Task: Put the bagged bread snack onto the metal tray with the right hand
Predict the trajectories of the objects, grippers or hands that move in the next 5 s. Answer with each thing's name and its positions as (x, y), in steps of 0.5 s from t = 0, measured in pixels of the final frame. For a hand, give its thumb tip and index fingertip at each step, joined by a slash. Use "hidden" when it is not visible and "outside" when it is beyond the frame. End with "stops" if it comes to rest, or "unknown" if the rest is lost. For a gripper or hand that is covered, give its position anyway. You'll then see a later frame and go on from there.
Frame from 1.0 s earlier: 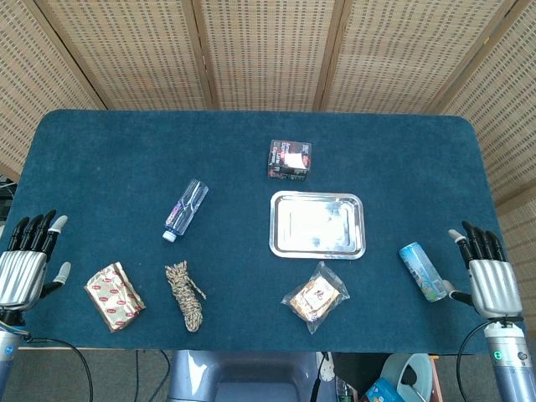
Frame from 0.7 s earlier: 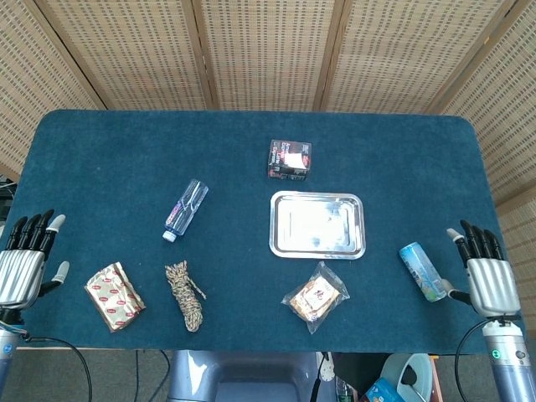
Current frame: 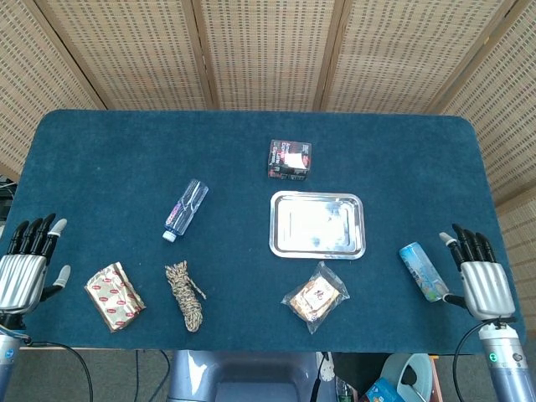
bagged bread snack: (316, 297) (316, 297) (316, 297) (316, 297) (316, 297) (316, 298) (318, 300) (326, 306) (327, 293) (326, 258) (322, 230)
left robot hand: (67, 267)/(64, 220) (64, 272)/(61, 225) (61, 277)/(56, 230) (54, 284)/(47, 237) (52, 284)/(45, 237) (43, 285)/(32, 239) (40, 284)/(28, 238) (43, 281)/(32, 234) (44, 279)/(33, 233) (45, 276)/(35, 230) (44, 271)/(33, 225)
right robot hand: (438, 294)/(441, 234) (415, 301)/(406, 246) (383, 312)/(362, 263) (353, 344)/(323, 300) (332, 338)/(298, 302) (314, 332)/(284, 306) (313, 328)/(285, 302) (319, 328)/(295, 306) (319, 311)/(296, 290) (318, 276)/(297, 252) (316, 246)/(296, 222)

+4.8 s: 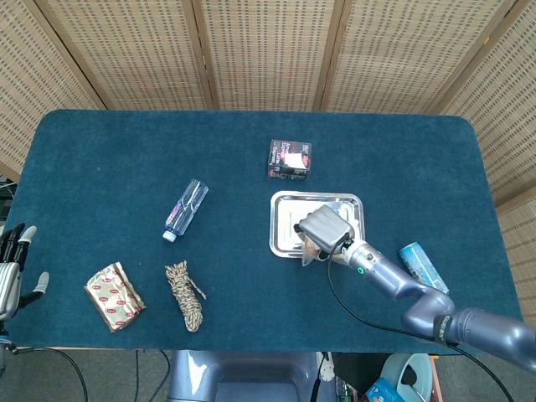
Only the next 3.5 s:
bagged bread snack: (324, 238) (321, 221) stops
left robot hand: (46, 273)/(34, 227) (42, 268)/(31, 222) (42, 265)/(30, 220) (43, 265)/(31, 219) (46, 264)/(36, 217) (60, 260)/(55, 214) (71, 262)/(69, 216) (75, 265)/(73, 219)
right robot hand: (317, 255)/(297, 231) (315, 236)/(295, 211) (319, 228)/(296, 198) (325, 229)/(294, 193) (338, 230)/(308, 187) (407, 239)/(402, 185) (471, 272)/(490, 215) (495, 300)/(524, 245)

